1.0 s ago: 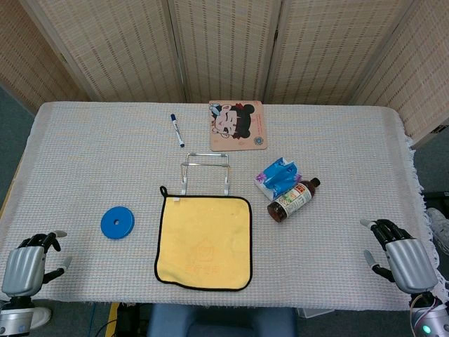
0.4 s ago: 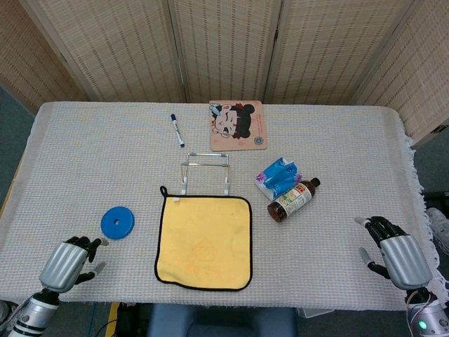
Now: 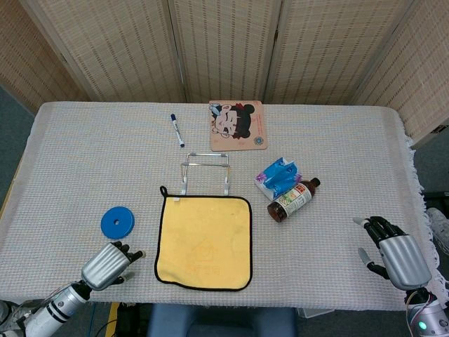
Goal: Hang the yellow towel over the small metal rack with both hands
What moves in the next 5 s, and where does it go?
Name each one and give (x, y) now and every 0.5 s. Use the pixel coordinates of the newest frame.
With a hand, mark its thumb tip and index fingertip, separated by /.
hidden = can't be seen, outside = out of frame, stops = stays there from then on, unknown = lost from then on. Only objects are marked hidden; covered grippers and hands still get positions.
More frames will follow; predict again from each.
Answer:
yellow towel with dark backing: (205, 242) (205, 242) (206, 242) (206, 242) (206, 242) (206, 242) (206, 242) (206, 242) (206, 242) (206, 239) (210, 216)
left robot hand: (133, 274)/(145, 255) (154, 272)/(164, 259) (162, 271)/(173, 263) (164, 269)/(172, 261) (167, 268)/(174, 262) (167, 268)/(174, 262) (167, 268)/(173, 263) (167, 268)/(173, 263) (166, 268)/(173, 263) (166, 263)/(171, 254) (166, 216)/(171, 206)
right robot hand: (360, 249)/(354, 219) (359, 250)/(353, 220) (361, 250)/(355, 220) (360, 250)/(354, 221) (348, 255)/(340, 226) (303, 269)/(290, 249) (265, 277)/(253, 265) (249, 277)/(239, 270) (241, 275)/(232, 270) (239, 266)/(230, 260) (254, 222)/(246, 214)

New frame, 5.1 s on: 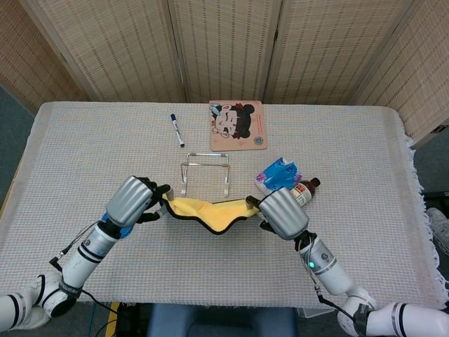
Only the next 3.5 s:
yellow towel with dark backing: (210, 211) (209, 181) (205, 170) (203, 167) (202, 168) (203, 178) stops
left robot hand: (166, 207)/(171, 197) (170, 160)/(173, 149) (168, 142)/(170, 133) (169, 135)/(171, 124) (171, 132)/(171, 112) (166, 145)/(159, 97) (138, 173)/(127, 124) (91, 220)/(76, 173)
right robot hand: (257, 213)/(249, 205) (255, 180)/(251, 168) (246, 163)/(244, 152) (242, 153)/(239, 141) (241, 150)/(236, 131) (254, 159)/(245, 120) (286, 179)/(277, 140) (334, 213)/(331, 173)

